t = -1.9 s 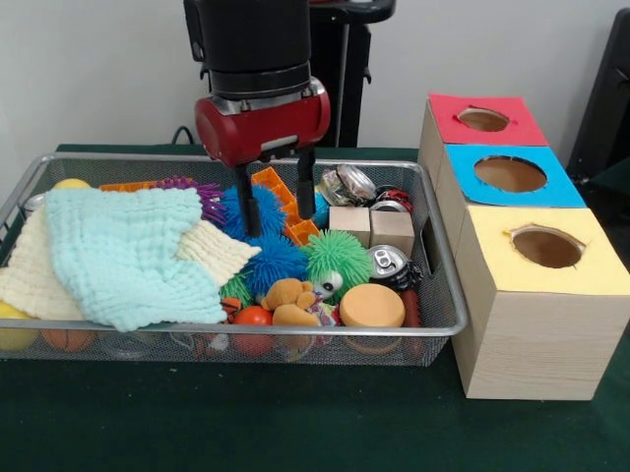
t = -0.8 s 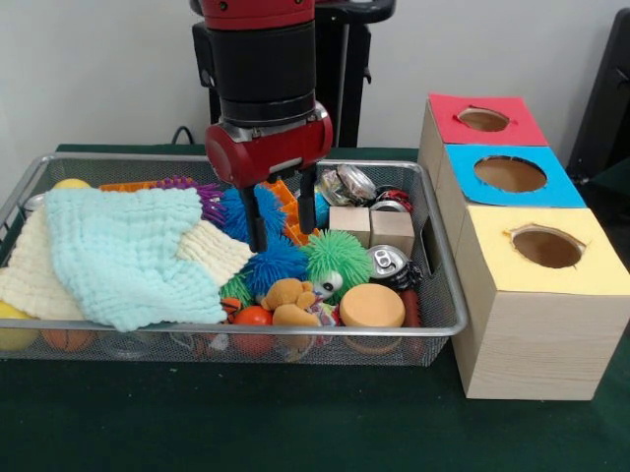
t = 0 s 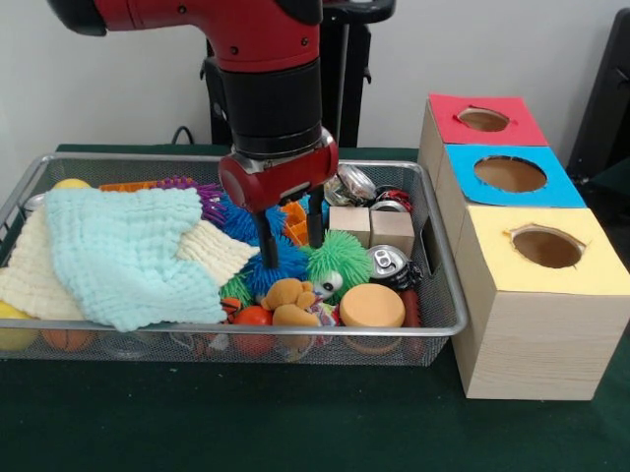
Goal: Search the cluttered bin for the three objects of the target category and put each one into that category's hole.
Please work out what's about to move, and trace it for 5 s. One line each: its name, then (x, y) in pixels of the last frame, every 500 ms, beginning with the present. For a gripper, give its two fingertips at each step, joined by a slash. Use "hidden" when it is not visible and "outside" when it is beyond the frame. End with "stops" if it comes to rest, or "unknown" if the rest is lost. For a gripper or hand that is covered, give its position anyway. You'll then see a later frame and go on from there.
crumpled multicolored paper: (316, 323) (316, 323) (316, 323) (316, 323) (316, 323) (316, 323) (318, 323) (318, 321) (316, 317) (314, 313) (315, 309)
gripper: (309, 252)/(278, 269) (304, 260)/(274, 276) (302, 268)/(274, 285) (305, 276)/(276, 292) (316, 287)/(289, 304) (344, 300)/(319, 319) (339, 307)/(315, 325) (316, 315)/(293, 333) (306, 314)/(282, 331) (304, 307)/(281, 324) (288, 313)/(288, 313)

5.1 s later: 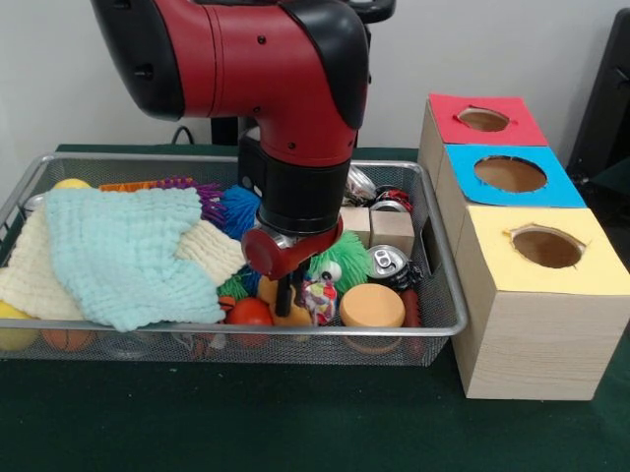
tan plush bear: (285, 303) (281, 301) (259, 275) (224, 216) (236, 201) (296, 211) (305, 212) stops
red-orange ball: (249, 323) (247, 324) (251, 327) (264, 331) stops
gripper: (288, 313)/(288, 313) (285, 314)/(285, 314) (263, 286)/(263, 286) (222, 222)/(222, 222) (215, 192)/(187, 209) (214, 191)/(187, 209) (223, 230)/(192, 248) (241, 249)/(207, 267) (297, 243)/(268, 263) (326, 249)/(300, 271) (333, 261)/(307, 283)

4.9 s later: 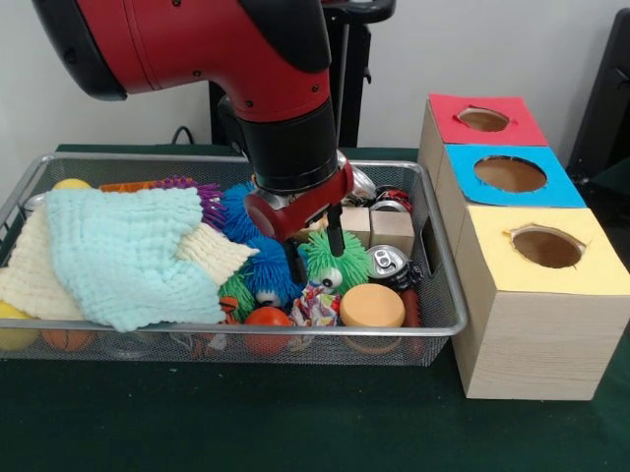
crumpled multicolored paper: (314, 314) (314, 314) (314, 314) (314, 314) (314, 314) (314, 314) (316, 315) (316, 316) (316, 317) (309, 298) (282, 268)
red-orange ball: (268, 331) (268, 331) (268, 331) (268, 331) (268, 331) (268, 331) (268, 331) (268, 331) (268, 331) (267, 331) (253, 330)
gripper: (332, 259)/(306, 280) (334, 266)/(308, 288) (327, 270)/(302, 291) (326, 273)/(301, 294) (335, 286)/(311, 307) (336, 297)/(313, 317) (336, 299)/(316, 319) (331, 308)/(315, 325) (321, 318)/(321, 318) (315, 303)/(315, 303) (290, 267)/(290, 267)

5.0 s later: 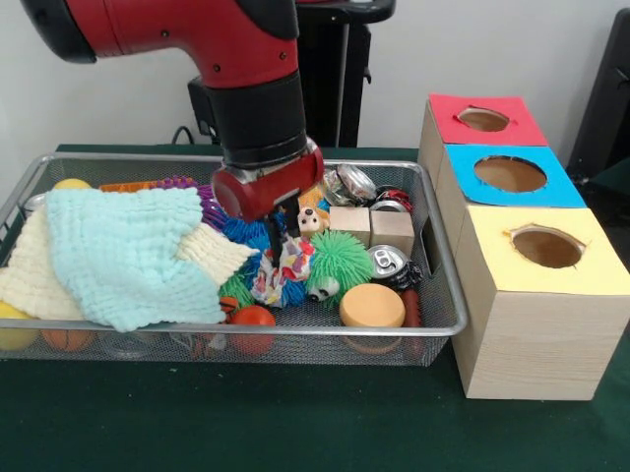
crumpled multicolored paper: (282, 268) (359, 213) (474, 151) (532, 149) (530, 165) (539, 180) (544, 191) (534, 206) (534, 212) (534, 216) (534, 225)
gripper: (290, 264)/(290, 264) (371, 208)/(371, 208) (482, 148)/(482, 148) (543, 139)/(543, 139) (538, 160)/(538, 160) (542, 177)/(542, 177) (552, 187)/(552, 187) (540, 202)/(540, 202) (541, 209)/(541, 209) (541, 214)/(541, 214) (542, 221)/(542, 221)

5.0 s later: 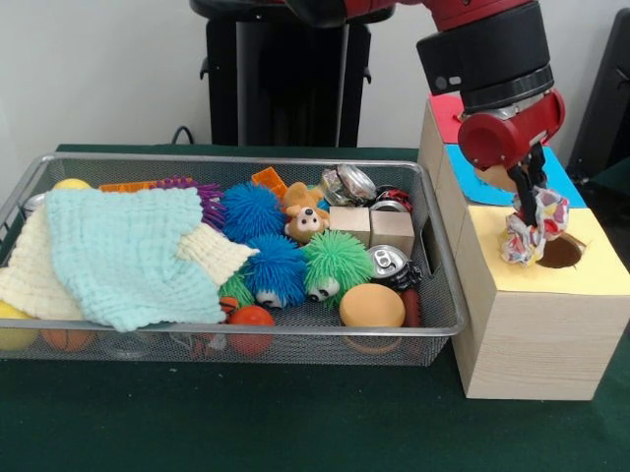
crumpled multicolored paper: (534, 225) (531, 231) (533, 232) (541, 231) (545, 232) (545, 234) (546, 231) stops
gripper: (542, 221)/(542, 221) (536, 228)/(536, 228) (539, 230)/(539, 230) (551, 227)/(551, 227) (557, 225)/(547, 236) (562, 221)/(544, 240) (563, 214)/(547, 233) (570, 170)/(556, 187) (580, 151)/(568, 167) (560, 157)/(548, 173) (551, 166)/(551, 166)

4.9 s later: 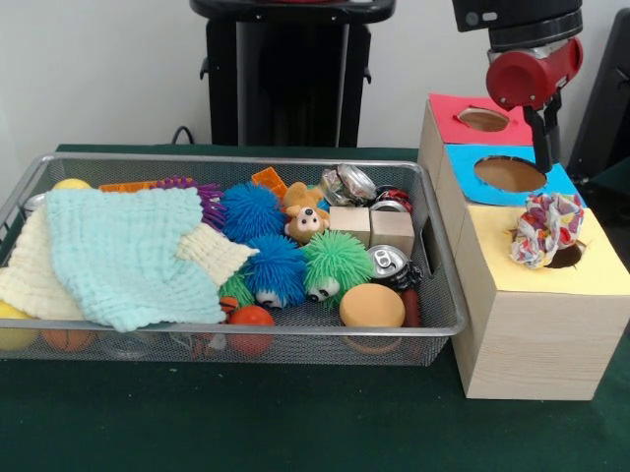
crumpled multicolored paper: (547, 228) (547, 228) (547, 228) (547, 228) (543, 224) (547, 240) stops
gripper: (554, 163)/(549, 169) (552, 166)/(552, 166) (560, 171)/(560, 171) (548, 182)/(548, 182) (530, 198)/(530, 198) (534, 212)/(534, 212) (534, 216)/(534, 216) (531, 215)/(531, 215) (536, 203)/(536, 203) (541, 192)/(541, 192) (541, 197)/(541, 197)

